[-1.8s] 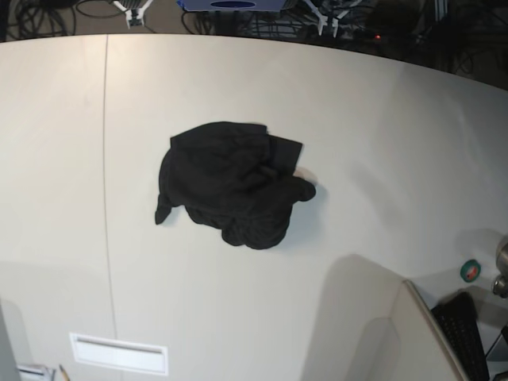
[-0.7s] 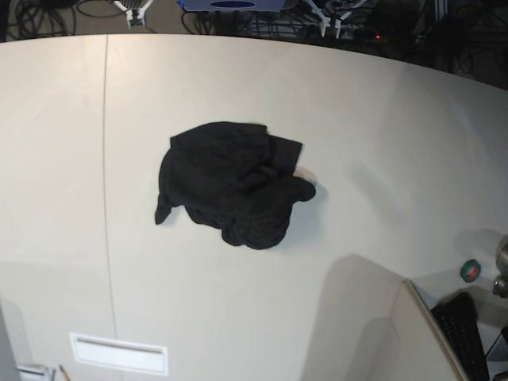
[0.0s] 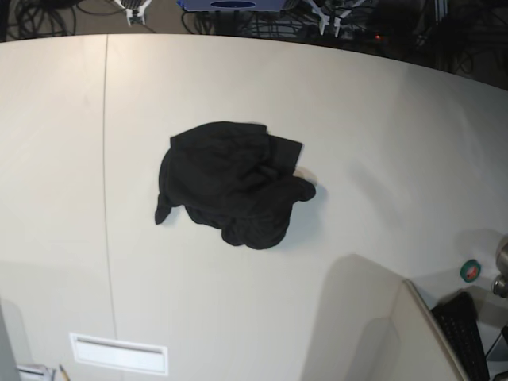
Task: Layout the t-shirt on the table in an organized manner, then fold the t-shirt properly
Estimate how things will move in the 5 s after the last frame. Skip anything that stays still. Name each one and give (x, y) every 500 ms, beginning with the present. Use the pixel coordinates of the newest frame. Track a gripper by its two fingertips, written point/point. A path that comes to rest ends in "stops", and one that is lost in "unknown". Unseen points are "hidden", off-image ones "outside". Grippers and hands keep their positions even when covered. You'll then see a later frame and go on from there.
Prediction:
black t-shirt: (232, 183) (232, 183) (232, 183) (232, 183) (232, 183) (231, 182) (217, 185) (196, 189) (190, 192) (190, 191) (205, 190)
robot's left gripper: (321, 2)/(321, 2) outside (367, 12)/(367, 12) (363, 92)/(363, 92) (357, 139)/(327, 137) (393, 145)/(365, 145) (442, 128)/(417, 133) (404, 136)/(377, 135) (249, 166)/(219, 153) (233, 178)/(203, 164) (222, 171)/(220, 170)
robot's right gripper: outside outside outside (181, 117)/(146, 114) (174, 159)/(144, 156) (168, 146)/(167, 146) (99, 197)/(98, 197) (46, 215)/(45, 215) (24, 217)/(24, 216) (26, 214)/(25, 214) (29, 209)/(29, 209)

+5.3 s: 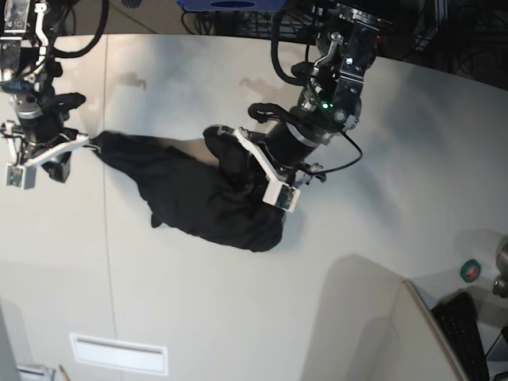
black t-shirt: (214, 189) (218, 181) (229, 174) (240, 168) (242, 168) (223, 225) (209, 245) (200, 243) (194, 226) (187, 217) (187, 217)
robot's left gripper: (238, 190)/(236, 189) (270, 166)/(268, 166) (288, 144)/(286, 143) (287, 144)/(285, 143) (287, 151)/(284, 150) (273, 278)/(270, 277) outside (270, 179)/(268, 178) (303, 123)/(265, 99) (299, 212)/(299, 212) (319, 194)/(319, 194)
robot's right gripper: (59, 184)/(58, 184) (77, 167)/(77, 167) (157, 136)/(140, 138) (169, 124)/(133, 129) (166, 119)/(164, 119) (106, 249)/(104, 250) outside (78, 177)/(76, 177) (86, 125)/(84, 125) (75, 125)/(54, 120) (93, 196)/(89, 195)

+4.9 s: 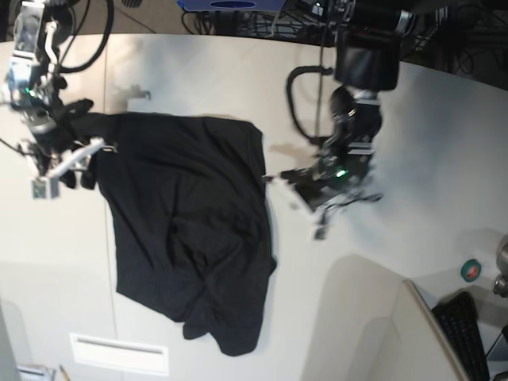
black t-shirt: (187, 217) (187, 217) (160, 210) (150, 203) (141, 197) (135, 191) (138, 191) (124, 191) (119, 191) stops
robot's left gripper: (293, 207)/(293, 207) (423, 144)/(423, 144) (429, 143)/(429, 143) (395, 152)/(395, 152) (436, 143)/(436, 143) (434, 132)/(434, 132) (435, 134)/(434, 134) (429, 129)/(429, 129) stops
robot's right gripper: (87, 192)/(72, 190) (132, 223)/(132, 223) (62, 181)/(62, 181) (130, 201)/(130, 201) (230, 210)/(203, 219) (222, 213)/(222, 213) (173, 250)/(173, 250) (71, 195)/(70, 194) (112, 223)/(82, 215) (125, 209)/(97, 200) (160, 181)/(127, 178)

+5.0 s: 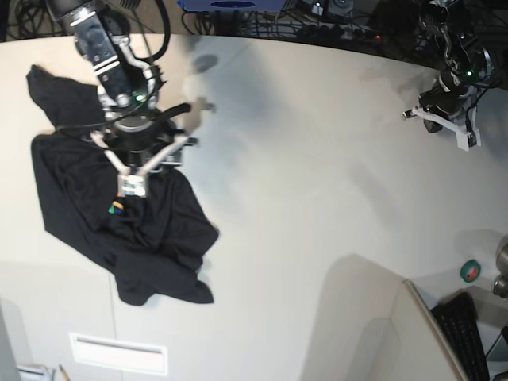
black t-shirt: (118, 192) (116, 192) (113, 192) (113, 192) (113, 193) (154, 201) (199, 203) (206, 198) (212, 193) (216, 190) (212, 187)
robot's left gripper: (428, 131)/(428, 132) (426, 132)/(426, 132) (297, 216)/(297, 216) (167, 204)/(167, 204) (205, 203)/(205, 203) (284, 211)/(284, 211) (343, 189)/(343, 189) (377, 171)/(377, 171) (427, 150)/(427, 150) stops
robot's right gripper: (160, 181)/(127, 178) (177, 161)/(146, 162) (159, 144)/(158, 144) (152, 125)/(151, 125) (149, 124)/(148, 125) (105, 142)/(104, 142) (106, 166)/(104, 165) (183, 172)/(166, 177) (266, 174)/(237, 189) (262, 184)/(248, 191) (220, 176)/(219, 177)

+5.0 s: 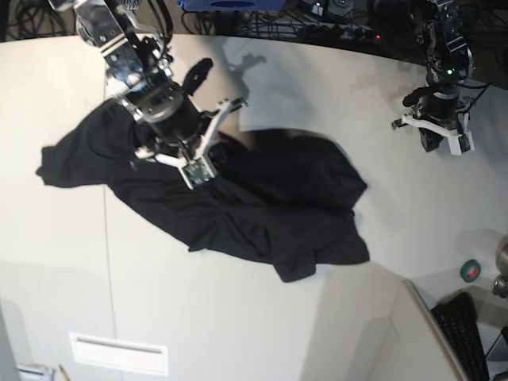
black t-shirt: (212, 187) (202, 171) (200, 169) (200, 169) (200, 169) (203, 169) (203, 169) (203, 169) (208, 169) (208, 172) (204, 213)
robot's left gripper: (426, 151)/(425, 151) (398, 191)/(377, 195) (369, 201)/(337, 208) (368, 205)/(346, 215) (361, 200)/(359, 201) (377, 185)/(375, 186) (377, 182)/(375, 183) (377, 182)/(375, 183) (379, 182)/(378, 183) (416, 173)/(415, 174) (369, 303)/(368, 304)
robot's right gripper: (220, 176)/(219, 177) (168, 142)/(167, 142) (164, 137)/(163, 138) (164, 138)/(163, 139) (167, 134)/(166, 135) (233, 171)/(205, 189) (231, 199)/(203, 208) (232, 178)/(205, 186) (219, 183)/(216, 184) (134, 170)/(131, 170) (59, 315)/(56, 315)

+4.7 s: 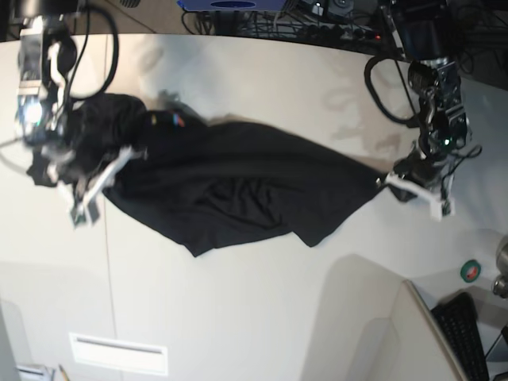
black t-shirt: (206, 173) (203, 233) (199, 294) (204, 229) (214, 210) (221, 206) (220, 206) (221, 203) stops
robot's left gripper: (403, 199)/(402, 199) (383, 375)/(381, 375) (437, 325)/(435, 326) (413, 179)/(411, 180) (416, 165)/(414, 165) (433, 152)/(431, 152) (434, 151)/(433, 151) (432, 144)/(431, 144) (433, 145)/(431, 145) (433, 154)/(431, 154) (432, 153)/(431, 154)
robot's right gripper: (121, 195)/(118, 196) outside (12, 304)/(10, 304) (54, 146)/(52, 146) (94, 113)/(76, 114) (86, 152)/(86, 152) (68, 150)/(68, 150) (75, 129)/(75, 129) (46, 129)/(46, 129) (98, 125)/(97, 125) (141, 104)/(116, 103)

